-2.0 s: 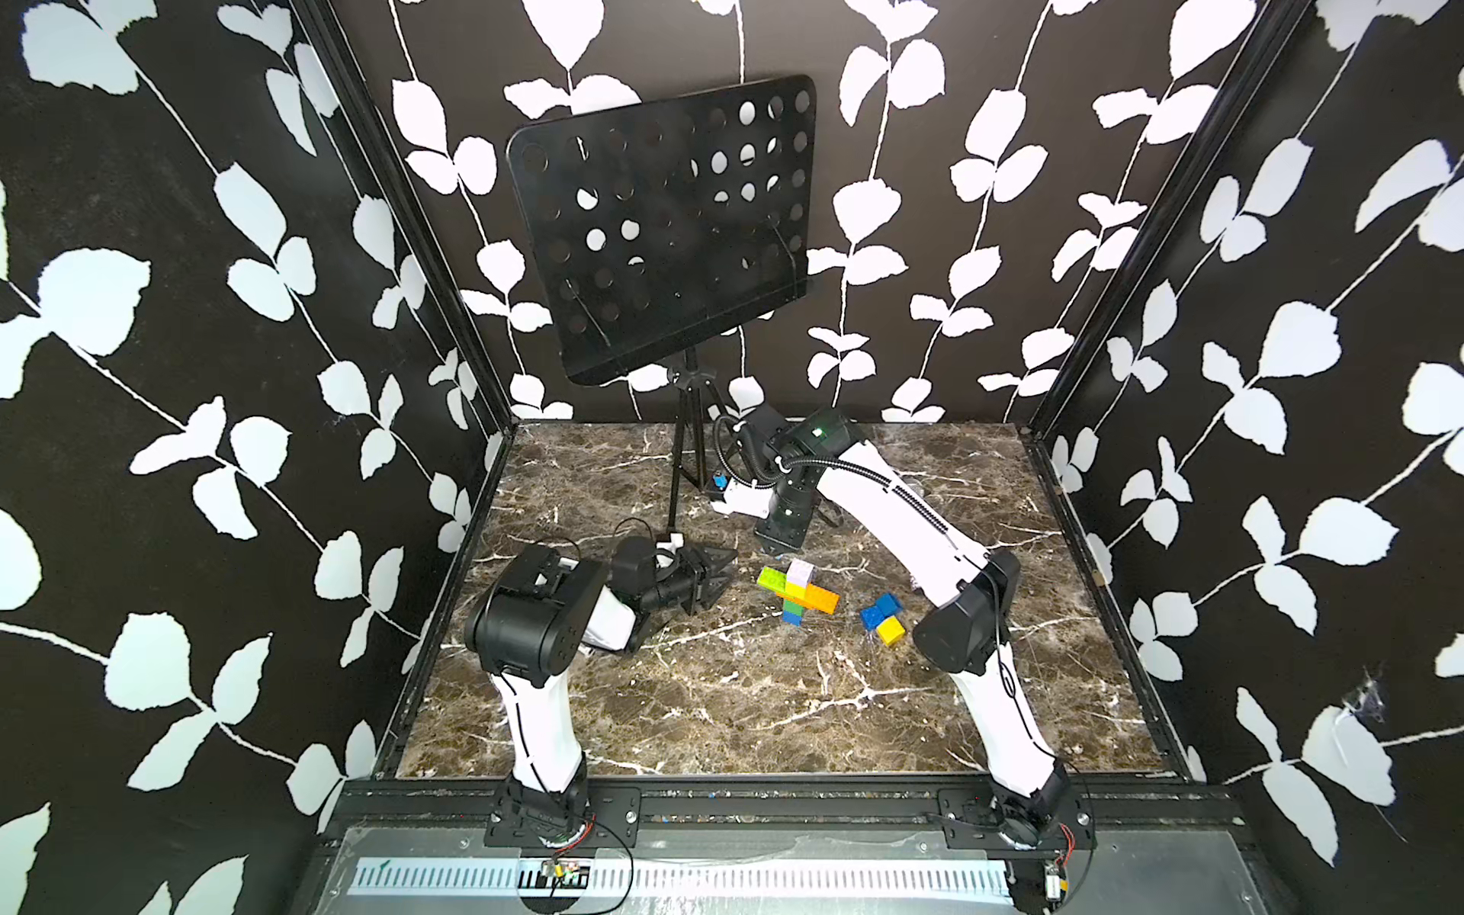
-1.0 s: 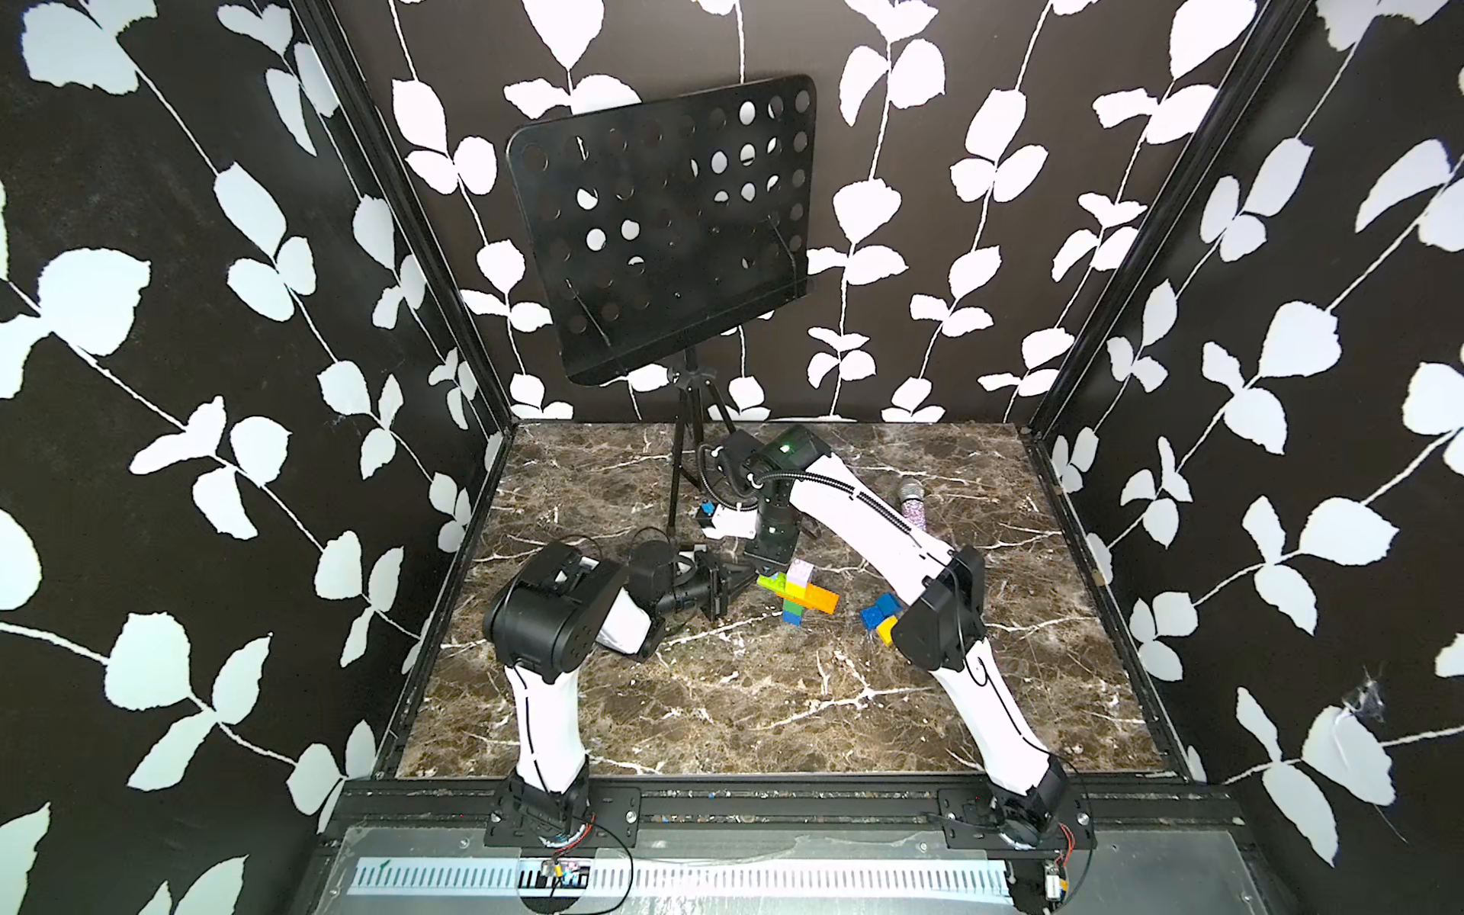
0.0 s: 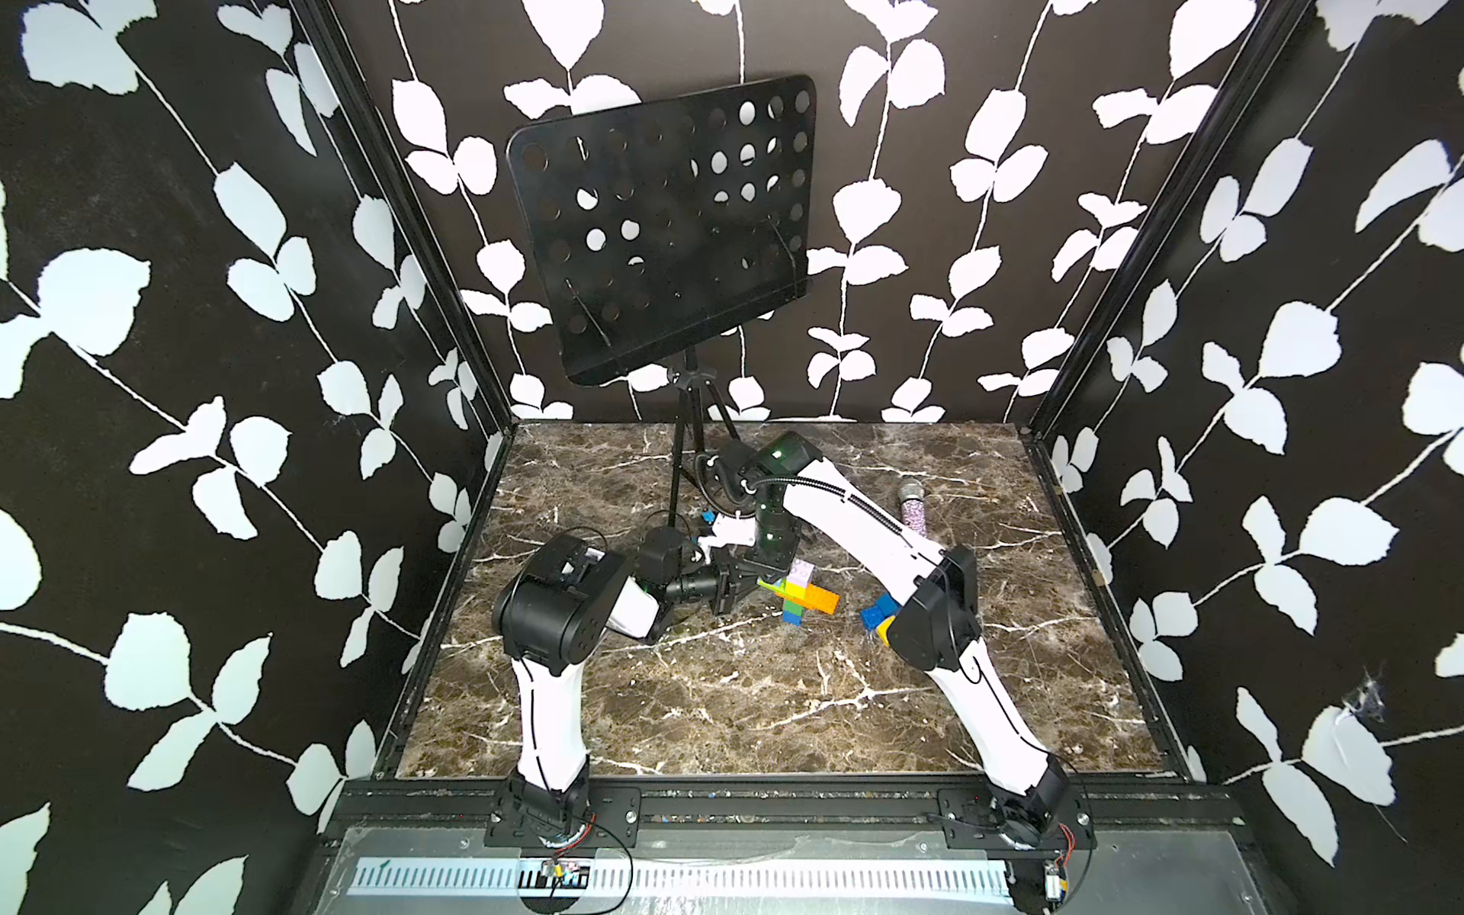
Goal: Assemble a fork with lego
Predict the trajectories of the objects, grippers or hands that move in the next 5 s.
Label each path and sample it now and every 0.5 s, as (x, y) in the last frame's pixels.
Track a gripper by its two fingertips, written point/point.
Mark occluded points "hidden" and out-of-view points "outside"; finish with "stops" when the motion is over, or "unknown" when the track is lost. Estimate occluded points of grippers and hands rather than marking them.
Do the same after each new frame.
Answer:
multicolored lego assembly: (796, 592) (801, 595) (806, 593) (810, 593) (815, 594) (824, 593) stops
light blue lego brick: hidden hidden hidden (778, 583) hidden hidden hidden hidden (805, 597) stops
robot's left gripper: (771, 576)/(771, 576) (772, 574)/(772, 574) (774, 569)/(774, 569) (774, 570)/(774, 570) (771, 580)/(771, 580) (764, 588)/(764, 588) (777, 597)/(777, 596) (794, 611)/(794, 611) (796, 638)/(796, 637) (786, 609)/(793, 602) (781, 608)/(788, 600)
robot's right gripper: (768, 582)/(773, 569) (770, 582)/(776, 570) (774, 586)/(780, 574) (776, 587)/(782, 575) (776, 579)/(781, 567) (792, 585)/(798, 573) (787, 581)/(793, 568) (812, 606)/(810, 591) (812, 606)/(808, 590) (808, 598)/(803, 582) (805, 595)/(800, 580)

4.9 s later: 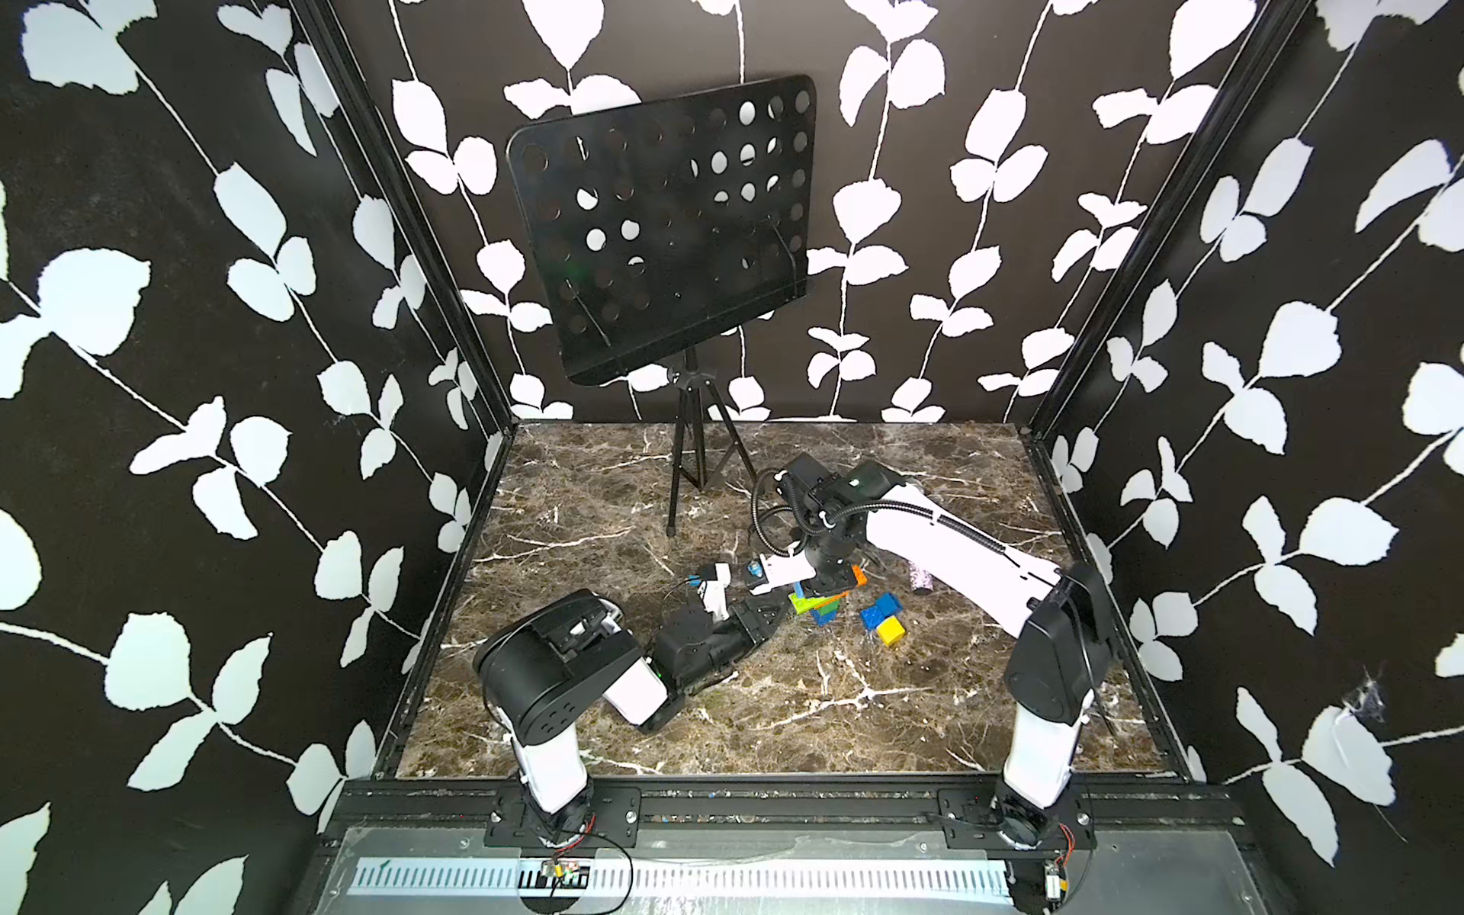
robot's left gripper: (781, 609)/(788, 602) (785, 603)/(793, 596) (792, 603)/(801, 596) (793, 603)/(803, 595) (789, 600)/(799, 591) (788, 602)/(798, 593) (788, 602)/(798, 592) (789, 600)/(799, 591) (788, 599)/(797, 590) (785, 599)/(795, 589) (801, 597)/(813, 585)
robot's right gripper: (806, 596)/(801, 581) (804, 601)/(799, 586) (807, 604)/(802, 589) (808, 602)/(803, 588) (803, 600)/(798, 585) (803, 603)/(796, 583) (799, 605)/(791, 578) (802, 601)/(795, 575) (804, 598)/(798, 572) (799, 598)/(792, 572) (817, 580)/(814, 548)

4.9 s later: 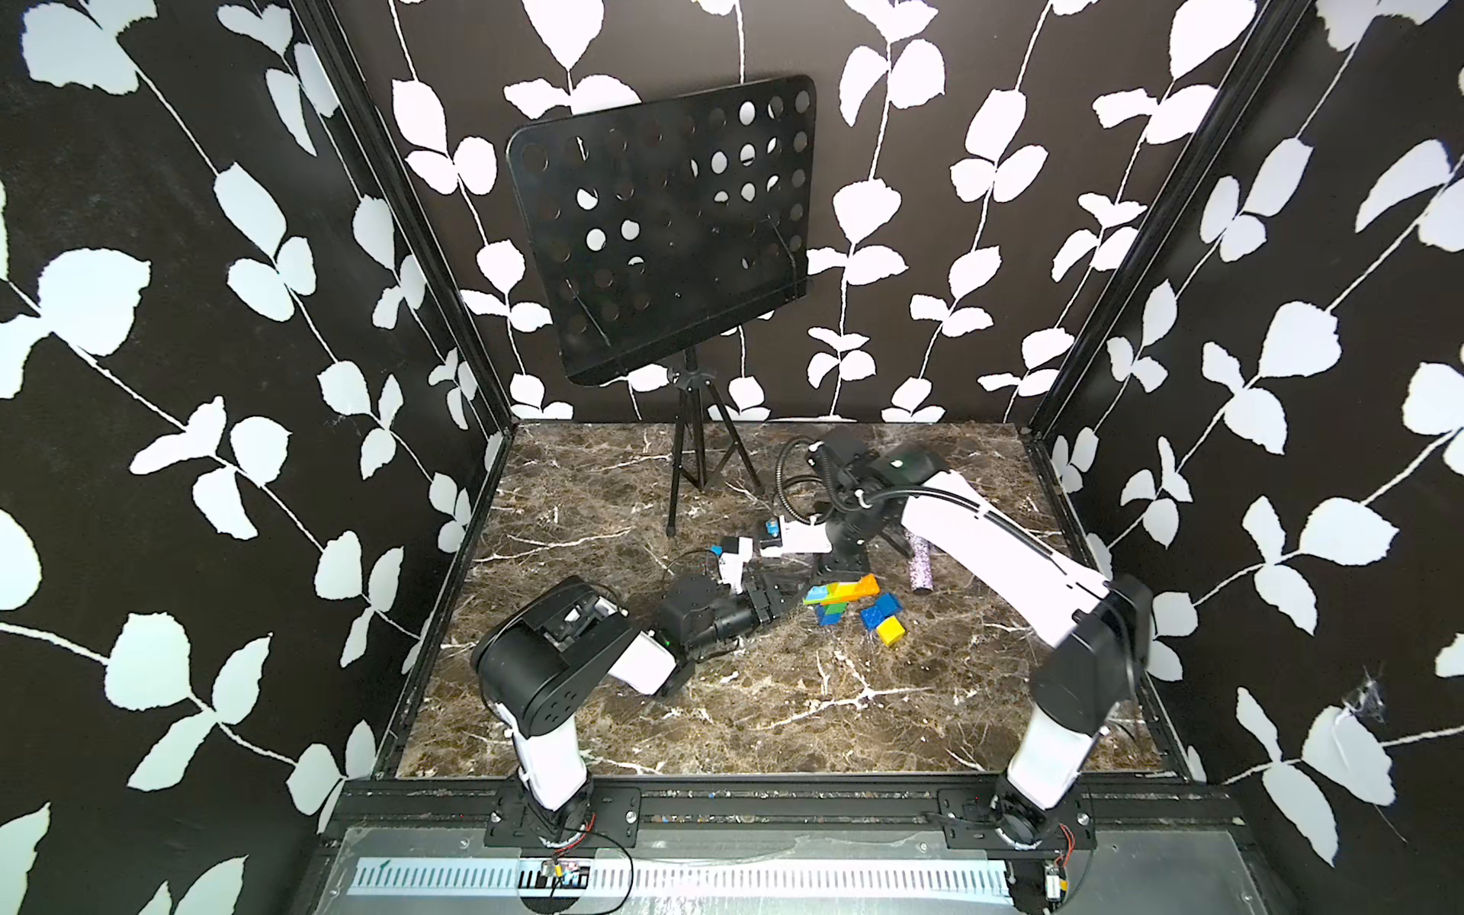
robot's right gripper: (812, 584)/(809, 553) (828, 577)/(830, 545) (828, 573)/(831, 542) stops

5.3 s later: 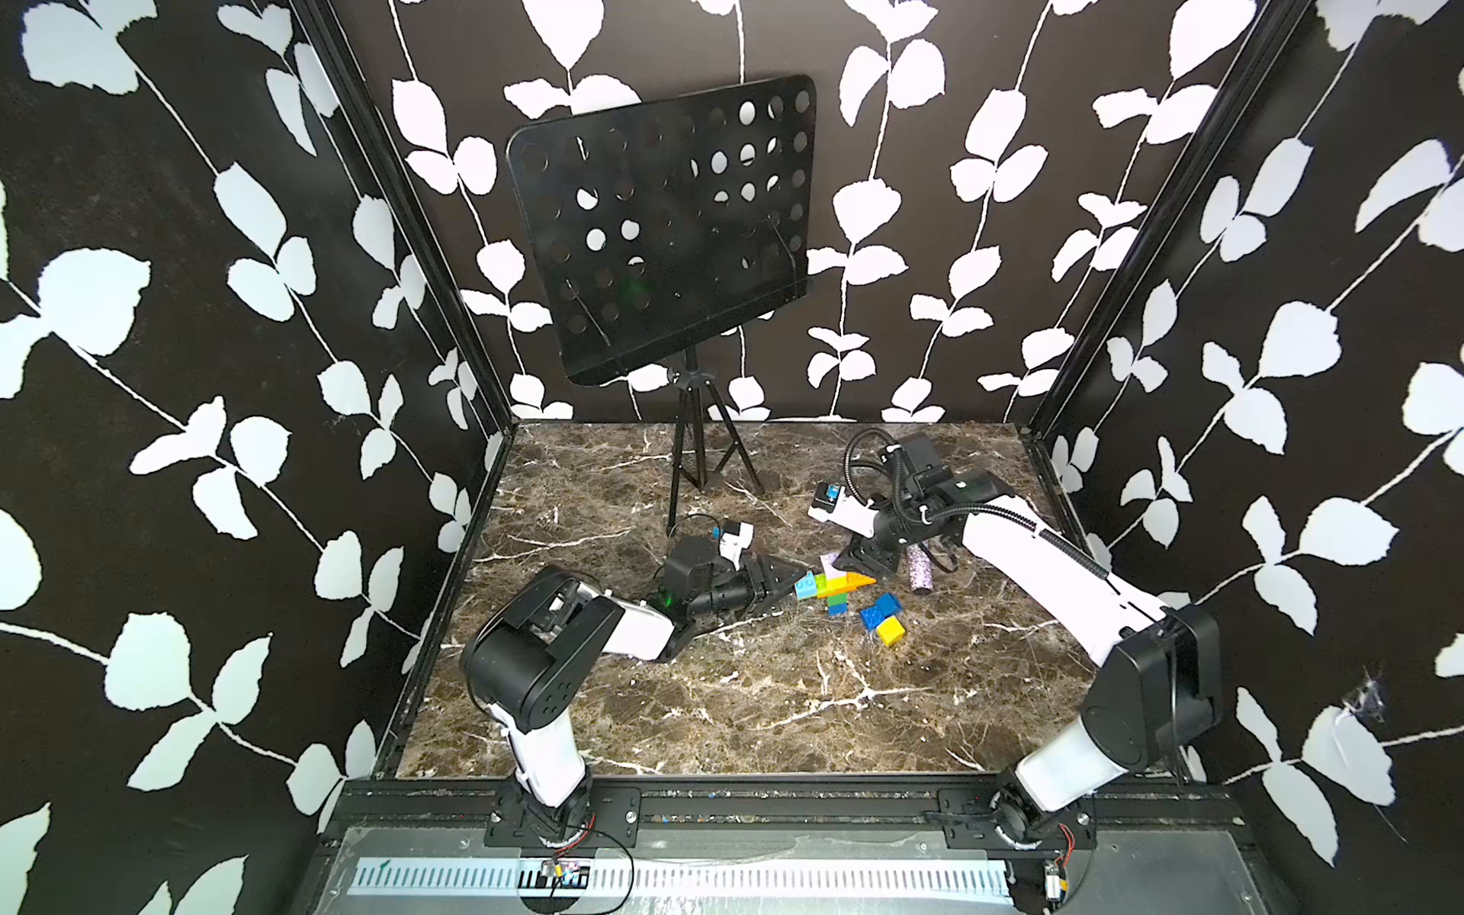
robot's left gripper: (793, 586)/(804, 573) (794, 587)/(805, 574) (786, 586)/(800, 573) (760, 587)/(781, 572) (748, 600)/(769, 587) (742, 605)/(764, 592) (741, 607)/(762, 594) (739, 608)/(761, 595) (742, 605)/(761, 590) (752, 590)/(771, 574) (755, 557)/(777, 545)
robot's right gripper: (835, 565)/(844, 535) (837, 562)/(847, 532) (846, 546)/(862, 519) (883, 600)/(908, 582) (855, 638)/(878, 631) (867, 636)/(893, 632) (862, 624)/(886, 619) (861, 620)/(880, 616) (862, 620)/(875, 616) (861, 621)/(872, 616) (873, 617)/(879, 603)

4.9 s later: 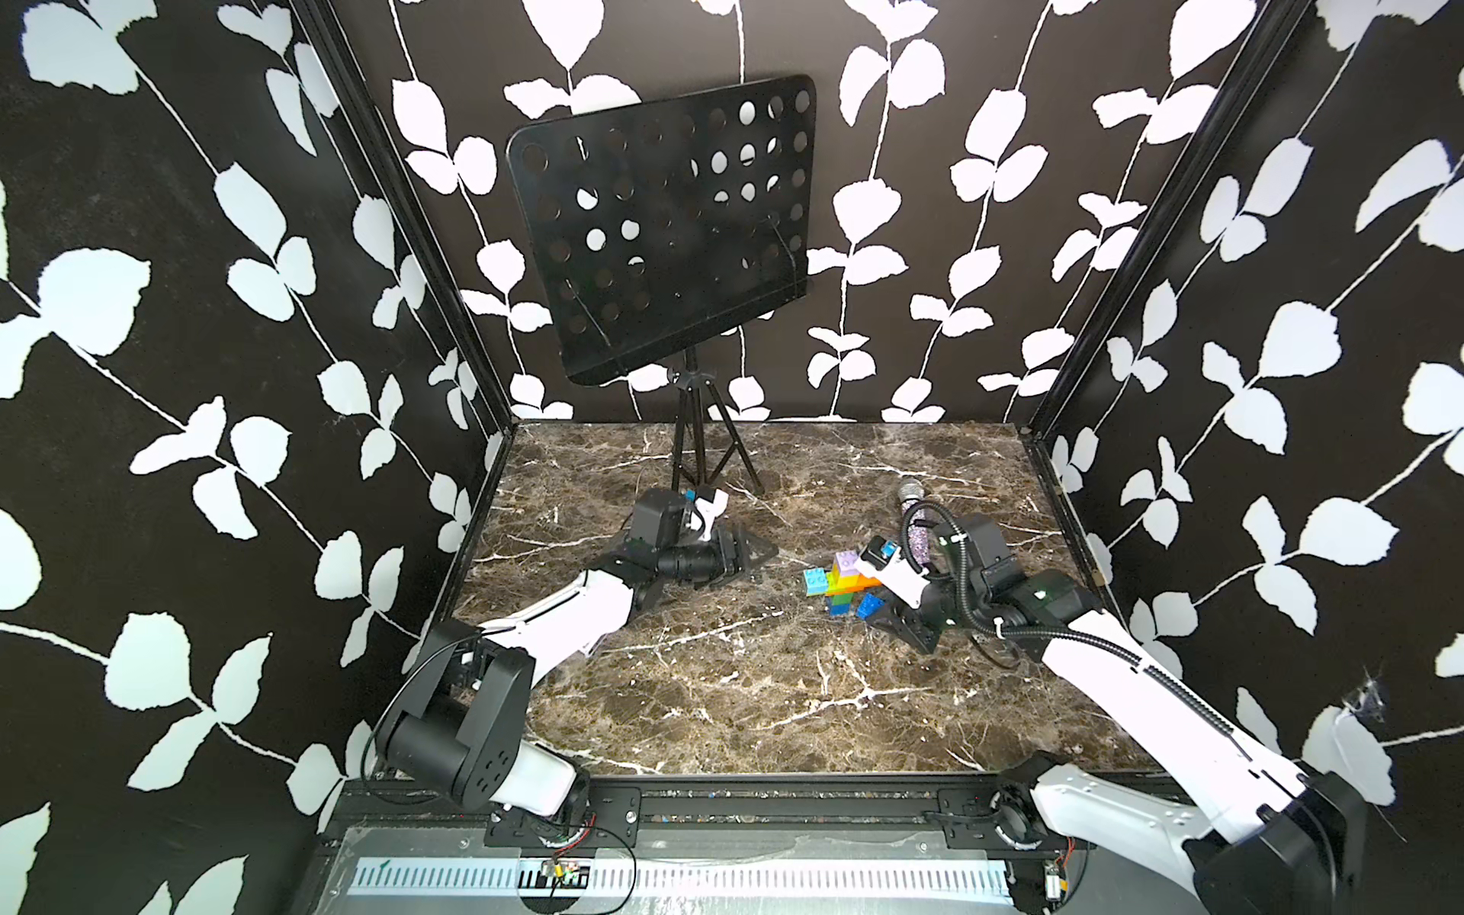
blue lego brick: (867, 604) (885, 556) (878, 560) stops
robot's right gripper: (868, 618)/(876, 604) (887, 566)/(888, 551) (881, 572)/(879, 558) (874, 575)/(871, 561) (879, 579)/(875, 565) (878, 578)/(874, 565) (878, 577)/(874, 563) (878, 578)/(873, 558) (877, 565)/(874, 541) (879, 536)/(892, 521) (885, 561)/(901, 571)

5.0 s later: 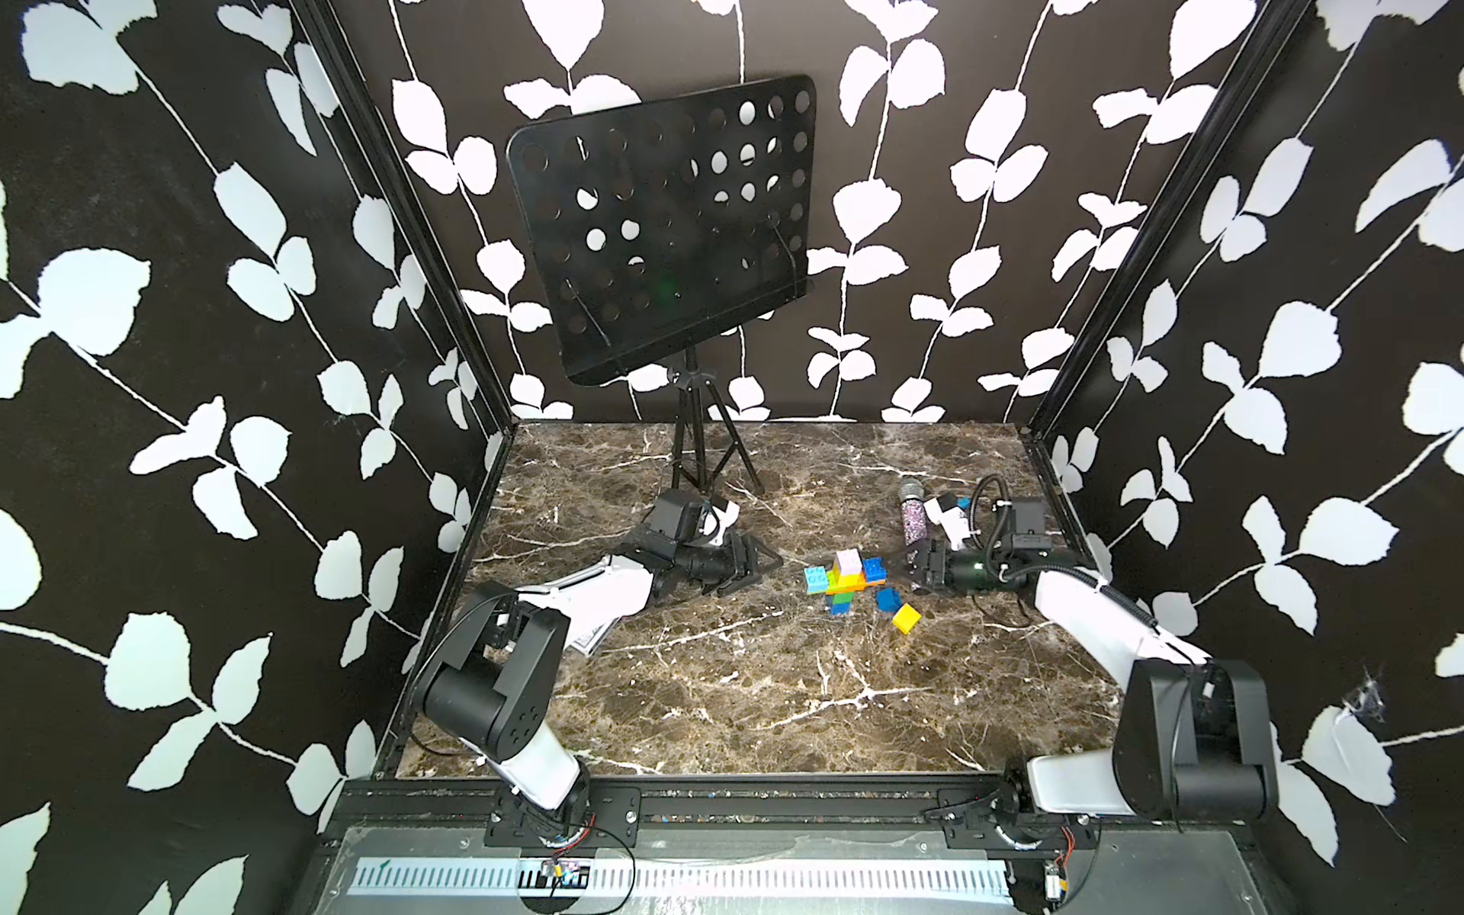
robot's left gripper: (762, 576)/(782, 563) (787, 585)/(809, 572) stops

